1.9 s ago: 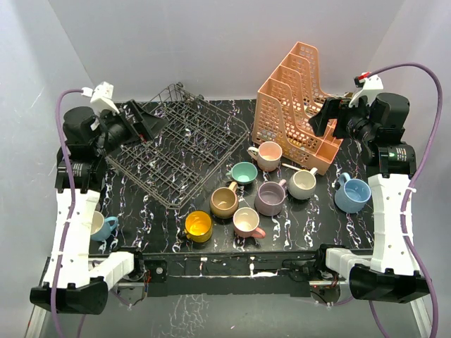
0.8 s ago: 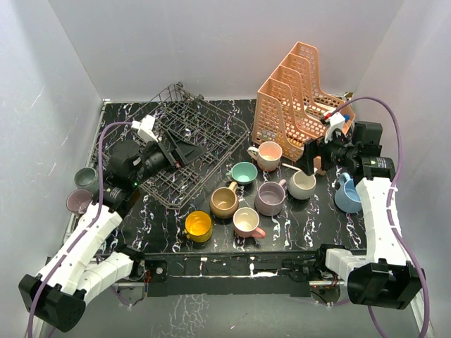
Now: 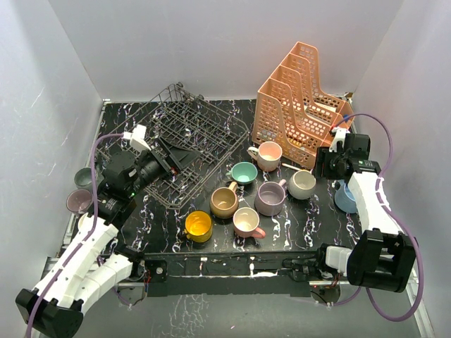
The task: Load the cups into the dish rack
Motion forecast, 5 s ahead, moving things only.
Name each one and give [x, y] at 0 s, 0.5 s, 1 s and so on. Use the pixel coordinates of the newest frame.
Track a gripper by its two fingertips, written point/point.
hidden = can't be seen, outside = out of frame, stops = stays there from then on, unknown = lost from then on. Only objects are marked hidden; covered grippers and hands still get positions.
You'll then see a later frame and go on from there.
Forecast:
speckled white mug: [302, 184] [302, 184] [302, 184] [302, 184] [302, 184] [299, 178] [294, 168] [285, 157] [272, 151] [275, 141] [275, 140]
robot's left gripper: [188, 161]/[200, 153] [188, 162]/[200, 153] [188, 162]/[200, 153] [188, 163]/[199, 154] [187, 165]/[199, 155] [187, 166]/[199, 157] [190, 163]/[201, 156] [199, 155]/[203, 152] [234, 166]/[238, 165] [254, 169]/[264, 168] [271, 167]/[283, 166]
robot's right gripper: [313, 172]/[326, 173] [308, 176]/[320, 175] [304, 186]/[306, 164] [302, 179]/[298, 166] [296, 177]/[295, 173] [298, 176]/[298, 174] [302, 169]/[302, 167] [286, 149]/[287, 147] [271, 150]/[271, 150] [270, 144]/[270, 145] [271, 144]/[270, 146]

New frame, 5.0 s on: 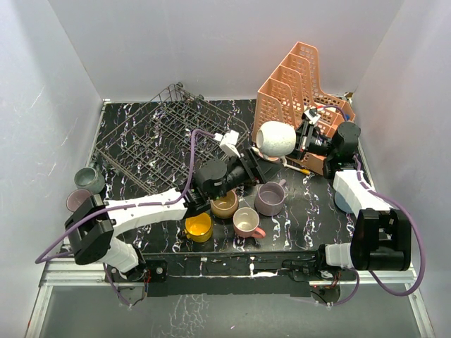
speckled white mug: [276, 140] [276, 141] [274, 141] [270, 142] [226, 120] [185, 104] [173, 100] [175, 104] stops
robot's left gripper: [271, 167]/[283, 165] [276, 161]/[285, 161] [285, 158]/[287, 158] [279, 160]/[281, 160] [241, 139]/[242, 139] [195, 123]/[197, 121] [179, 117]/[181, 115] [175, 119]/[178, 118] [177, 119]/[179, 118] [173, 118]/[180, 117] [172, 113]/[181, 111]
robot's right gripper: [271, 144]/[270, 146] [271, 146]/[270, 147] [271, 145]/[271, 147] [272, 144]/[270, 151] [275, 157]/[274, 157] [290, 157]/[295, 151] [293, 169]/[302, 160] [295, 168]/[306, 158] stops

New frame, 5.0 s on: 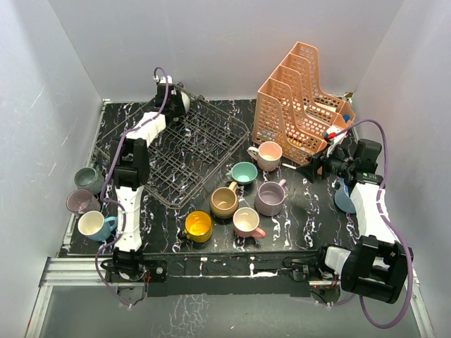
robot's left gripper: [172, 112]/[181, 110] [178, 111]/[185, 109] [179, 113]/[180, 113] [177, 115]/[178, 115] [170, 107]/[171, 107] [168, 104]/[169, 104] [157, 108]/[169, 103] [147, 129]/[166, 123] [159, 158]/[172, 149] [161, 166]/[172, 157] [166, 169]/[176, 158]
robot's right gripper: [296, 168]/[307, 158] [296, 168]/[307, 158] [297, 168]/[308, 158] [297, 168]/[308, 158] [297, 168]/[308, 159] [298, 168]/[309, 159] [298, 168]/[309, 159] [296, 172]/[306, 160] [305, 172]/[318, 158] [326, 179]/[348, 167] [357, 175]/[387, 171]

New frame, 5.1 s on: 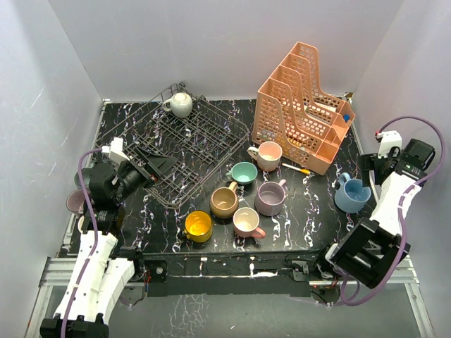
large blue textured mug: [352, 194] [352, 195] [351, 196] [341, 190] [323, 174] [315, 159] [314, 150] [308, 151] [306, 156] [305, 155] [289, 152]
robot's left gripper: [167, 168]/[176, 158] [168, 168]/[177, 157] [170, 167]/[178, 157] [172, 165]/[178, 156] [200, 169]/[205, 165] [242, 176]/[248, 168] [264, 177]/[266, 167] [286, 176]/[288, 165] [297, 173]/[298, 164] [305, 174]/[305, 172] [301, 179]/[301, 177]
robot's right gripper: [364, 179]/[391, 176] [363, 189]/[376, 187] [363, 194]/[366, 194] [352, 189]/[354, 189] [332, 166]/[334, 165] [323, 148]/[324, 146] [319, 131]/[320, 128] [314, 137]/[315, 134] [310, 144]/[311, 142] [311, 145]/[312, 142] [306, 156]/[310, 144]

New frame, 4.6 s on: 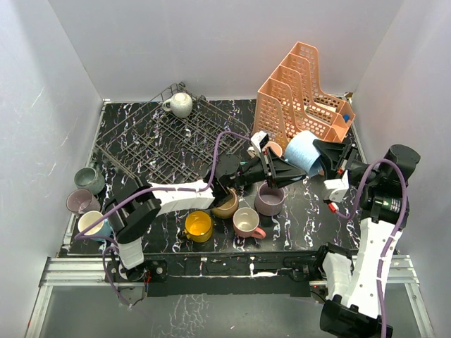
large blue textured mug: [305, 154] [283, 151] [261, 147] [231, 136] [205, 120] [205, 123] [205, 125] [202, 122] [201, 118] [198, 116] [197, 116]
robot's left gripper: [306, 175]/[306, 172] [296, 179]/[296, 177] [268, 168]/[268, 166] [227, 153]/[228, 151] [206, 139]/[208, 137] [199, 139]/[202, 139] [196, 136]/[199, 137] [193, 132]/[196, 133] [192, 128]/[194, 129] [189, 125]/[192, 127] [184, 122]/[192, 125]
robot's right gripper: [311, 145]/[312, 142] [304, 161]/[310, 145] [297, 178]/[308, 149] [299, 169]/[309, 149] [294, 182]/[306, 167] [295, 180]/[308, 167] [296, 179]/[311, 166] stops

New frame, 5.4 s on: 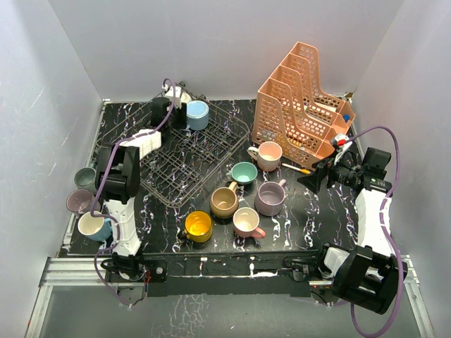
robot's left gripper: [177, 117]/[186, 118] [181, 118]/[182, 118] [184, 126]/[185, 126] [184, 126]/[185, 126] [184, 120]/[185, 120] [181, 121]/[183, 120] [162, 121]/[178, 121] [156, 165]/[171, 161] [162, 170]/[173, 164] stops
robot's right gripper: [297, 178]/[312, 165] [297, 178]/[312, 165] [297, 179]/[311, 166] [297, 179]/[311, 166] [297, 179]/[312, 166] [297, 180]/[311, 168] [295, 187]/[309, 169] [290, 187]/[299, 164] [282, 197]/[277, 171] [269, 194]/[260, 178] [263, 191]/[258, 183]

